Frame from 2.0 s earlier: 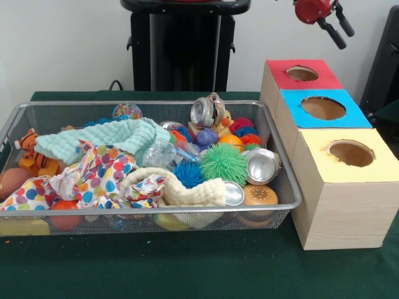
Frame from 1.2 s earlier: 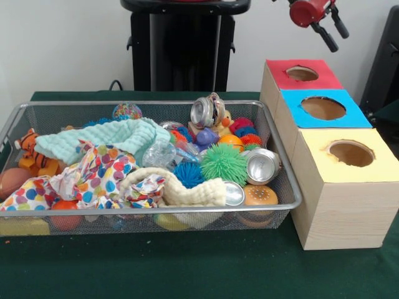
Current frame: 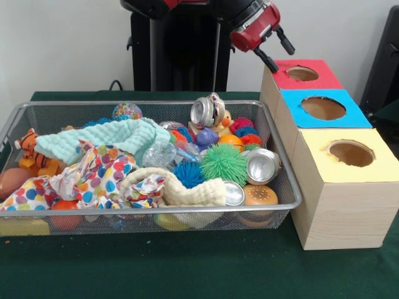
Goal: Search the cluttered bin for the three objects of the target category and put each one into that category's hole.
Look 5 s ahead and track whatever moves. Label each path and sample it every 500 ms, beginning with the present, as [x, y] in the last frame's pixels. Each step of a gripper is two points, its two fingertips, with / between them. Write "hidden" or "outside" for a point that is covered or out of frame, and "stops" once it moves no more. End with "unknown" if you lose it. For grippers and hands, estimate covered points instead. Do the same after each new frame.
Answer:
gripper: [291, 54]/[280, 67] [291, 55]/[280, 69] [299, 57]/[289, 71] [296, 58]/[285, 72] [281, 56]/[270, 69] [276, 51]/[264, 64] [270, 53]/[257, 68] [275, 65]/[262, 80] [280, 71]/[267, 87] [280, 80]/[267, 95] [280, 80]/[268, 96]

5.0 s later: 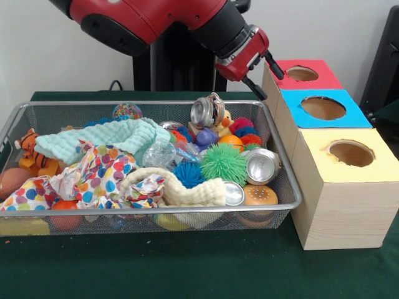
gripper: [280, 80]/[268, 96] [264, 81]/[253, 97] [249, 102]/[241, 118] [241, 123]/[233, 139] [235, 128]/[227, 145] [228, 124]/[222, 140] [224, 123]/[218, 141] [225, 130]/[219, 148] [216, 133]/[210, 151] [207, 123]/[202, 142] [195, 115]/[189, 134]

